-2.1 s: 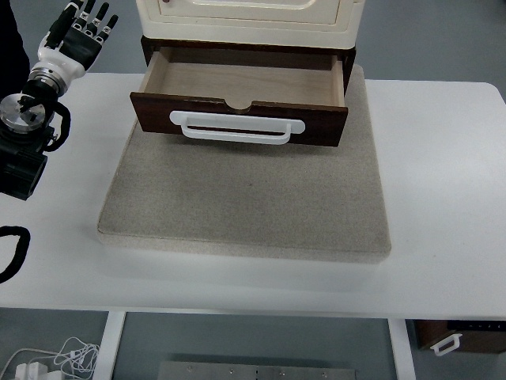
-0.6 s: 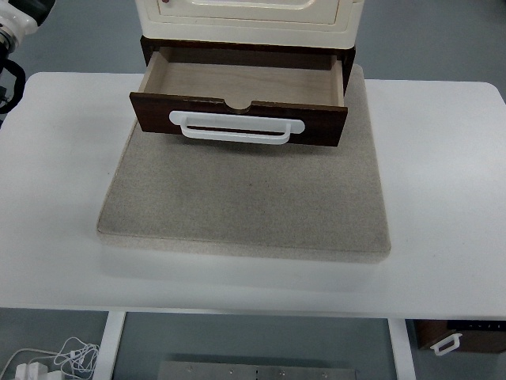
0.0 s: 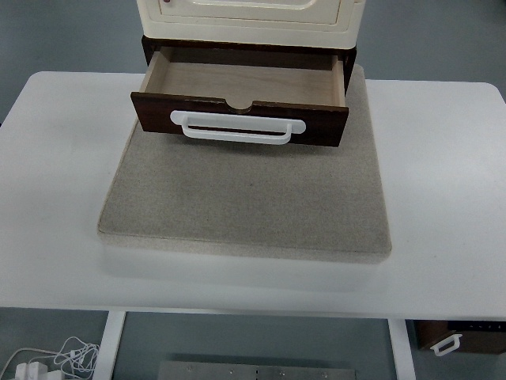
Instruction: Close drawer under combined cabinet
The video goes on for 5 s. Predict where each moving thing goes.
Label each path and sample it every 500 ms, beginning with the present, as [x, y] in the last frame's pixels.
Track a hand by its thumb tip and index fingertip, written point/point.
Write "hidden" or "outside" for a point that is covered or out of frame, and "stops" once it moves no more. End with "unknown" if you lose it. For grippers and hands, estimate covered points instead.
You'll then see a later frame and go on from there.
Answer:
dark wooden drawer with white handle: [240, 99] [240, 99] [240, 99] [240, 99] [240, 99] [240, 99] [240, 99] [241, 98] [243, 94] [245, 90] [246, 86]
black and white robot hand: outside outside outside outside [318, 154]/[392, 68] [290, 228]/[355, 171] [255, 243]/[308, 198] [239, 223]/[281, 181] [237, 203]/[276, 162] [231, 183]/[266, 142] [222, 162]/[253, 120]

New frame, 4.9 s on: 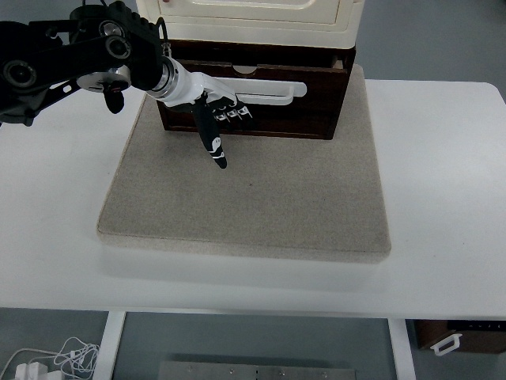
black and white robot hand: [224, 167]/[255, 125] [218, 147]/[245, 106] [219, 145]/[245, 102] [226, 143]/[255, 100] [249, 141]/[288, 96] outside outside outside outside outside [86, 11]/[100, 1]

